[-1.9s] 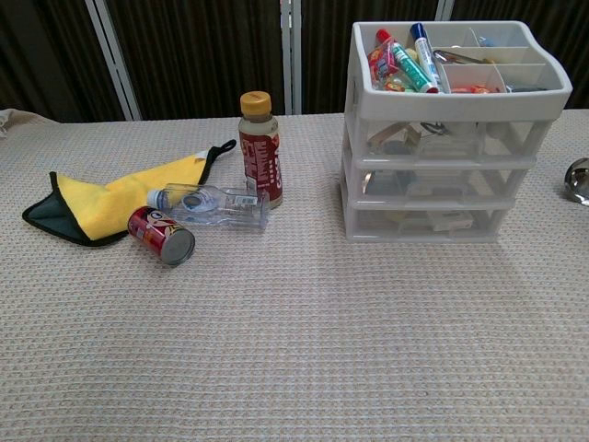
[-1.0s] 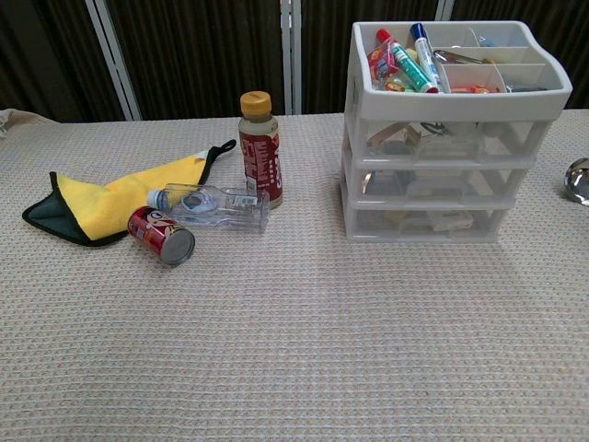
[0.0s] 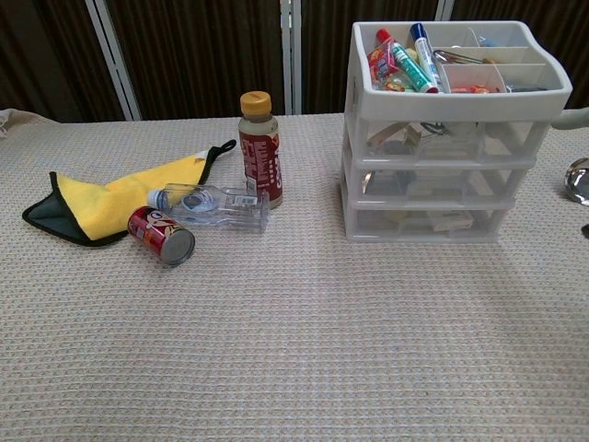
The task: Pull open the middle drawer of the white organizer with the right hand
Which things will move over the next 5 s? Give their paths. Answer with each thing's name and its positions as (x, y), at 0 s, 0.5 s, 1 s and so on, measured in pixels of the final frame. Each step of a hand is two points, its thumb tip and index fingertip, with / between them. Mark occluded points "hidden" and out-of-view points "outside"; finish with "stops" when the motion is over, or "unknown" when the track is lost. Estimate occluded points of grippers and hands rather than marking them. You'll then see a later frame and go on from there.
clear plastic drawer: (446, 129) (446, 129) (446, 129) (446, 129) (446, 129) (445, 129) (441, 132) (441, 137) (445, 143) (451, 147) (451, 147)
white flower hair tie with black loop: (451, 132) (451, 132) (451, 132) (451, 132) (451, 132) (450, 132) (447, 133) (448, 137) (453, 142) (459, 146) (459, 146)
right hand: (583, 230)/(552, 122) (489, 217)/(482, 146) (457, 200)/(462, 151) (442, 197)/(447, 153) (420, 192)/(426, 154) (410, 191)/(418, 157) (402, 192)/(410, 159) (401, 200)/(406, 164) (406, 214)/(409, 170) (417, 232)/(420, 171) (443, 215)/(442, 131)

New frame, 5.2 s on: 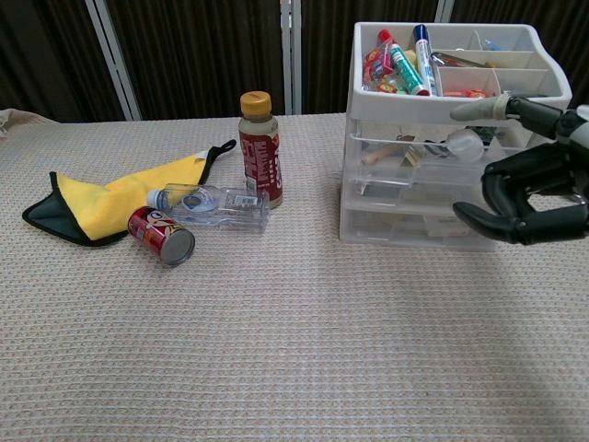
clear plastic drawer: (451, 147) (451, 147) (452, 150) (457, 159) (462, 171) (465, 184) (464, 191) stops
white flower hair tie with black loop: (459, 146) (459, 146) (460, 147) (464, 154) (471, 165) (475, 177) (472, 184) stops
right hand: (454, 206)/(451, 114) (500, 180)/(492, 116) (505, 199)/(495, 152) (512, 198)/(507, 175) (524, 213)/(518, 189) (531, 233)/(523, 205) (526, 251)/(516, 200) (530, 250)/(516, 144) (554, 177)/(543, 58) (527, 196)/(510, 132) (498, 187)/(491, 138)

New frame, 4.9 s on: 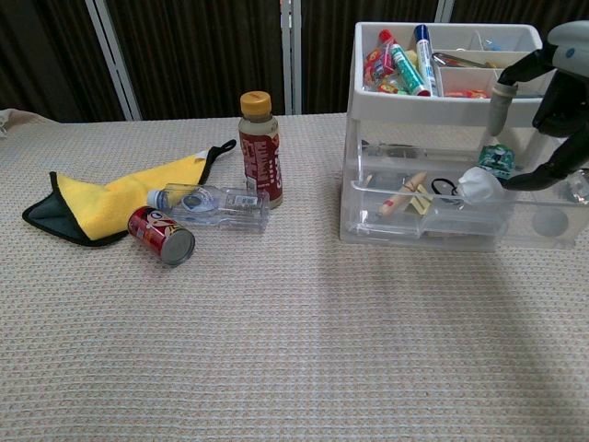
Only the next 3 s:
white flower hair tie with black loop: (474, 187) (472, 187) (469, 184) (473, 178) (506, 135) (586, 72) hidden
right hand: (500, 184)/(493, 134) (484, 200)/(474, 158) (470, 195)/(462, 168) (470, 177)/(469, 165) (500, 130)/(500, 119) (587, 74)/(587, 57) outside

